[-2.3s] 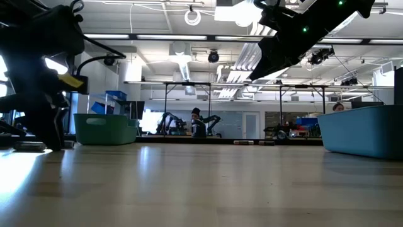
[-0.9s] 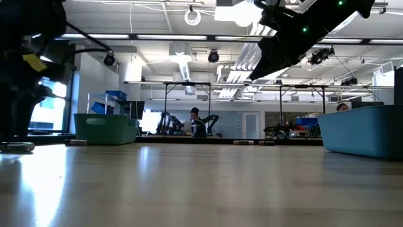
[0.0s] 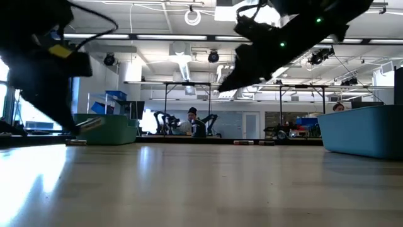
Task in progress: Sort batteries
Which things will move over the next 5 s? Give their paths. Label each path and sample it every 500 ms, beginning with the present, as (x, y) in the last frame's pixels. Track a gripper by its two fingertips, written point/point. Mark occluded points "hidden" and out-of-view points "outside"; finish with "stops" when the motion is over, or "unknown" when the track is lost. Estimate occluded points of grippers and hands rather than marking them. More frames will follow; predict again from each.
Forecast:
dark cylindrical battery: (89, 125) (149, 33) (159, 23) (181, 33) (268, 61) hidden hidden hidden hidden hidden hidden
robot's left gripper: (74, 133)/(73, 133) (149, 38)/(149, 36) (161, 35)/(161, 34) (162, 37)/(161, 34) (159, 61)/(159, 55) (159, 61)/(159, 56) (159, 62)/(159, 56) (159, 62)/(160, 55) (157, 88)/(162, 84) (60, 125)/(70, 129) (60, 133)/(64, 134)
robot's right gripper: (221, 91)/(227, 90) (173, 24)/(177, 30) (148, 4)/(151, 14) (155, 18)/(156, 19) (283, 71)/(284, 71) (348, 122)/(350, 122) (359, 141)/(361, 141) (353, 140)/(362, 137) (306, 74)/(313, 72) (270, 68)/(276, 68) (271, 71)/(276, 71)

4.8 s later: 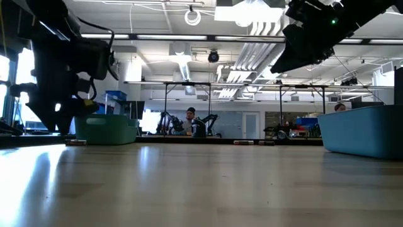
black and copper battery: (76, 143) (76, 143) (74, 142) (72, 142) (74, 141) (74, 141) (37, 144) (13, 147) (1, 149) hidden hidden
robot's left gripper: (54, 129)/(64, 133) (67, 130)/(67, 130) (74, 133)/(74, 133) (68, 143)/(68, 143) (74, 135)/(74, 135) (78, 138)/(78, 138) (100, 138)/(100, 138) (38, 130)/(39, 124) outside outside outside
robot's right gripper: (271, 72)/(277, 71) (270, 70)/(276, 70) (270, 71)/(275, 71) (270, 71)/(275, 71) (269, 70)/(274, 71) (269, 70)/(274, 71) (269, 70)/(274, 71) (269, 70)/(274, 70) (267, 67)/(272, 67) (262, 64)/(267, 64) (261, 63)/(266, 63)

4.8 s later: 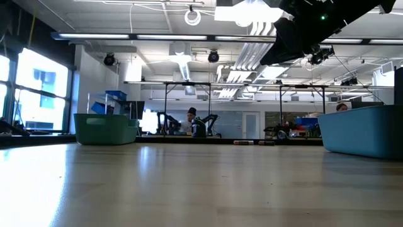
black and copper battery: hidden hidden hidden hidden hidden (216, 15) (216, 12) (222, 13) (252, 27) (313, 67) hidden
robot's left gripper: outside outside outside (153, 117)/(154, 118) (220, 48)/(221, 47) (221, 20)/(221, 19) (221, 9)/(221, 8) (221, 11)/(221, 9) (221, 24)/(223, 17) (218, 51)/(221, 45) (218, 51)/(221, 45)
robot's right gripper: (261, 63)/(266, 63) (261, 63)/(266, 63) (260, 64)/(265, 64) (261, 73)/(264, 74) (225, 31)/(227, 34) outside/(217, 3) (214, 1)/(215, 9) outside/(203, 4) (228, 10)/(229, 11) (299, 67)/(301, 68) (352, 110)/(354, 110)

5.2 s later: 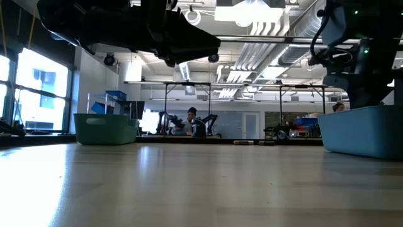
black and copper battery: (266, 143) (266, 143) (266, 143) (266, 143) (266, 143) (266, 143) (266, 143) (238, 134) (205, 75) (188, 22) (185, 10)
robot's left gripper: (218, 51)/(221, 45) (218, 51)/(221, 44) (218, 51)/(221, 44) (218, 51)/(221, 44) (218, 51)/(221, 44) (217, 56)/(219, 49) (217, 58)/(219, 50) (192, 86)/(198, 84) (174, 46)/(173, 39) (190, 13)/outside (203, 10)/(202, 1)
robot's right gripper: (357, 119)/(360, 118) (371, 142)/(373, 142) (370, 146)/(375, 146) (352, 114)/(362, 111) (272, 65)/(278, 66) (262, 127)/(270, 128) (265, 146)/(271, 146) (253, 147)/(253, 147) (200, 87)/(200, 87) (183, 15)/(183, 16) (182, 11)/(182, 12)

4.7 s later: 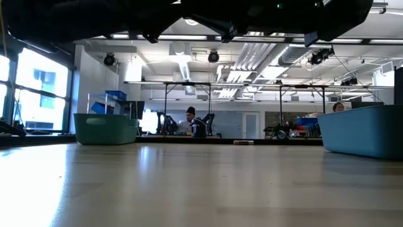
black and copper battery: (186, 9) (185, 11) (184, 9) (176, 8) (136, 19) (125, 60) hidden hidden hidden hidden hidden
robot's left gripper: (191, 7)/outside (204, 7)/(203, 1) (198, 1)/outside outside (141, 22)/(144, 21) (136, 48)/(138, 48) (123, 114)/(125, 115) (118, 139)/(120, 139) (117, 137)/(122, 137) (134, 86)/(140, 84) (145, 65)/(151, 65)
robot's right gripper: (182, 9)/(182, 10) (182, 14)/(182, 15) (182, 11)/(182, 12) (182, 6)/(182, 10) (223, 39)/(225, 42) (224, 67)/(226, 69) (221, 67)/(223, 69) (221, 68)/(223, 69) (219, 76)/(222, 77) (228, 97)/(234, 100) (234, 128)/(244, 129)

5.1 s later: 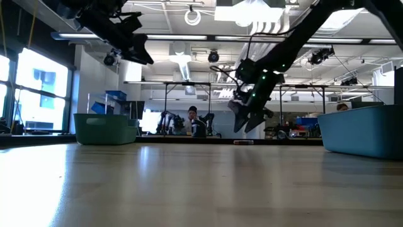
black and copper battery: (242, 143) (239, 143) (236, 143) (231, 143) (209, 106) (193, 62) (191, 51) (192, 52) (194, 58) hidden hidden
robot's left gripper: (147, 64)/(153, 64) (148, 62)/(154, 62) (153, 64)/(159, 62) (157, 61)/(162, 60) (166, 77)/(169, 75) (188, 63)/(188, 58) (195, 43)/(193, 38) (198, 51)/(197, 48) (199, 50)/(199, 49) (143, 101)/(144, 101) (113, 133)/(115, 133)
robot's right gripper: (235, 132)/(245, 132) (234, 140)/(244, 140) (231, 136)/(241, 136) (228, 146)/(234, 146) (220, 138)/(220, 138) (195, 62)/(195, 62) (193, 59)/(193, 59) (193, 59)/(193, 59) (192, 60)/(193, 62) (198, 92)/(202, 96) (198, 91)/(203, 96)

